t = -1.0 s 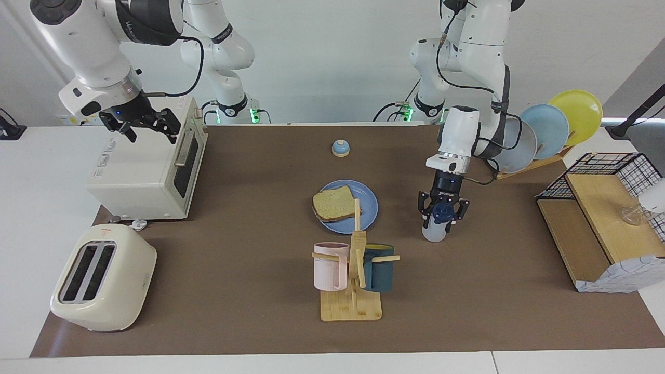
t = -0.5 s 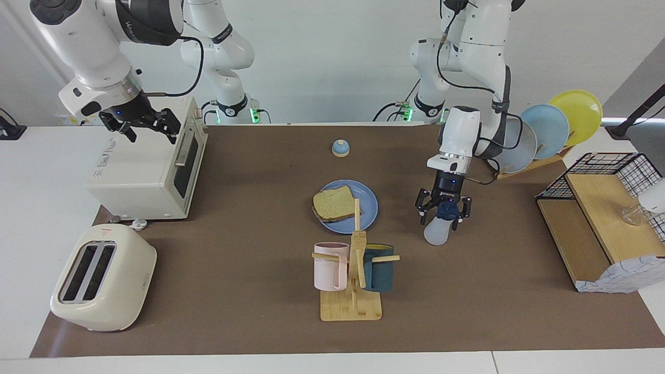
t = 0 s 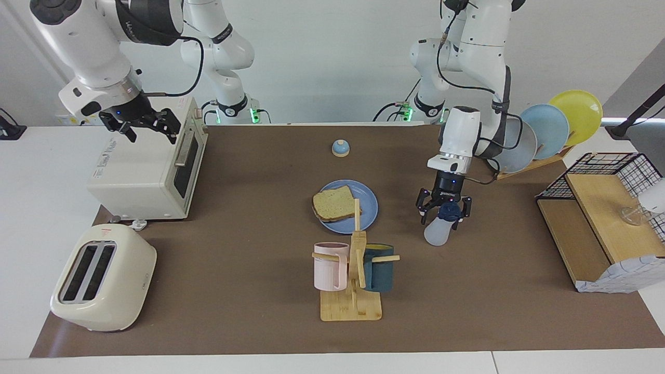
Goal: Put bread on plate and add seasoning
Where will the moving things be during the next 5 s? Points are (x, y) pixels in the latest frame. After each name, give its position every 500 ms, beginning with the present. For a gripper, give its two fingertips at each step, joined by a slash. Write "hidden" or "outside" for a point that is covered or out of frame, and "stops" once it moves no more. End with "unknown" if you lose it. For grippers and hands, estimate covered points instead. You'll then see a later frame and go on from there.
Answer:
robot's left gripper: (425, 225)/(454, 229) (425, 213)/(454, 218) (409, 197)/(437, 203) (382, 190)/(409, 199) (381, 197)/(411, 202) (394, 196)/(427, 197) (425, 187)/(460, 188) (482, 175)/(519, 177) (504, 161)/(540, 163) (500, 143)/(535, 146) (496, 130)/(531, 133)

